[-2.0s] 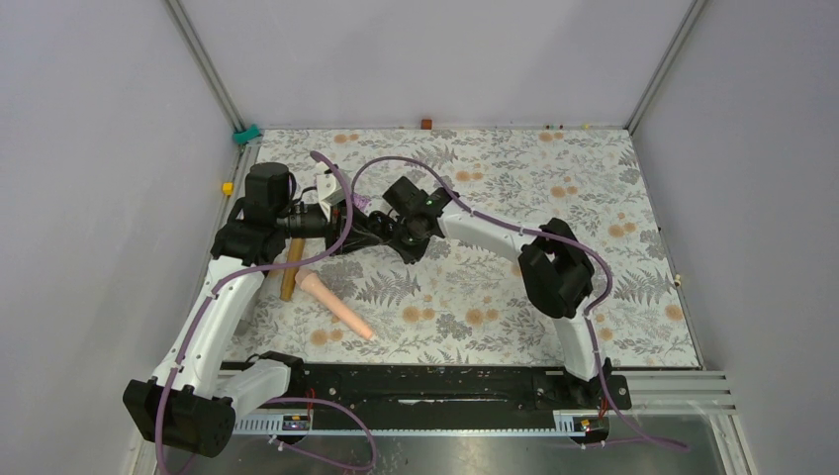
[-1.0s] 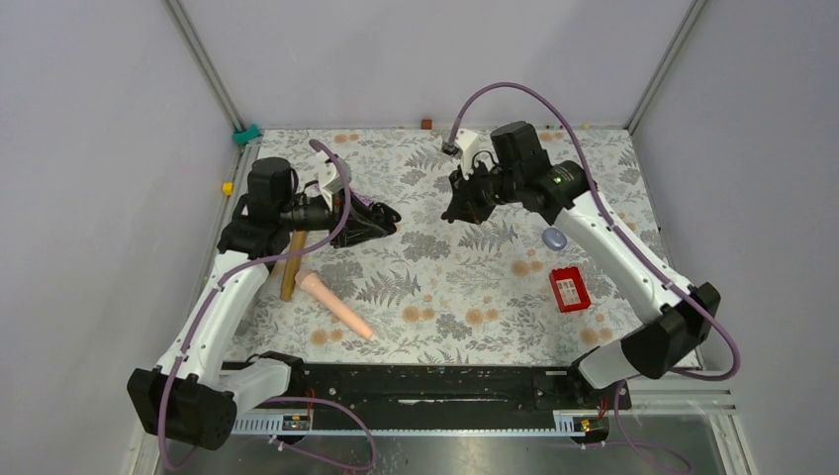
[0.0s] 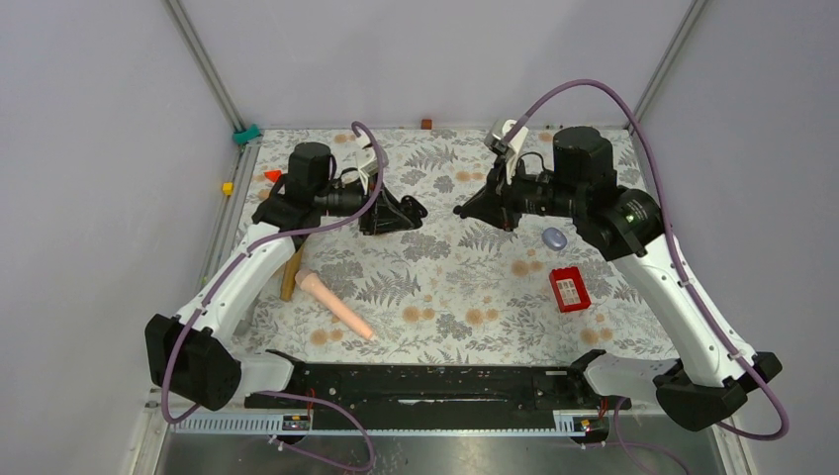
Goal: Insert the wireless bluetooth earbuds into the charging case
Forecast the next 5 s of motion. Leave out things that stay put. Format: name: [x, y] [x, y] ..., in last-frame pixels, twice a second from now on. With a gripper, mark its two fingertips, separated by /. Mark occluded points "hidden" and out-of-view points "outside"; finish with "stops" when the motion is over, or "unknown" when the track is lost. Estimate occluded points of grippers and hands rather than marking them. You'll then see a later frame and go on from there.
black charging case: [413, 209] [418, 225] [417, 237] stops
small black earbud: [456, 210] [446, 228] [436, 239] [431, 241] hidden hidden hidden hidden hidden hidden hidden
robot's left gripper: [412, 217]/[414, 224] [419, 233]/[419, 241] [418, 243]/[416, 251] stops
robot's right gripper: [462, 209]/[462, 208] [453, 225]/[453, 224] [441, 237]/[441, 236] [436, 240]/[436, 239] [430, 244]/[430, 243] [429, 246]/[429, 246] [426, 247]/[426, 246] [425, 246]/[425, 245] [422, 245]/[422, 245] [421, 249]/[421, 246] [430, 252]/[430, 246]

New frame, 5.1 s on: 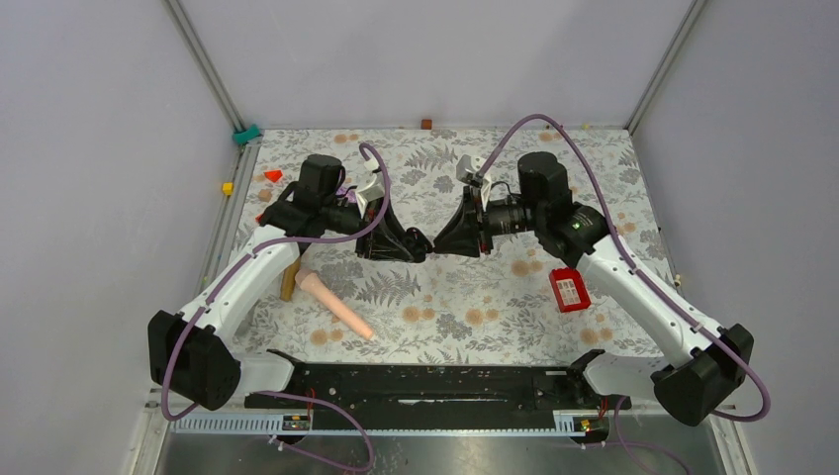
black charging case: [417, 243] [414, 248] [414, 250] [422, 243] [440, 222] [444, 224] stops
robot's left gripper: [417, 249]/[415, 257] [417, 250]/[415, 258] [417, 251]/[415, 259] [424, 248]/[423, 256] [441, 222]/[443, 227] [442, 227]/[447, 229] [440, 230]/[449, 230] [429, 230]/[454, 230] [385, 161]/[409, 173] [310, 174]/[346, 198] [263, 211]/[309, 227]
robot's right gripper: [434, 249]/[434, 242] [429, 241]/[435, 225] [425, 246]/[436, 220] [452, 215]/[479, 189] [505, 190]/[545, 167] [505, 206]/[543, 184] [503, 207]/[542, 185] [504, 207]/[542, 185] [512, 203]/[552, 180] [574, 202]/[628, 188] [560, 238]/[608, 222]

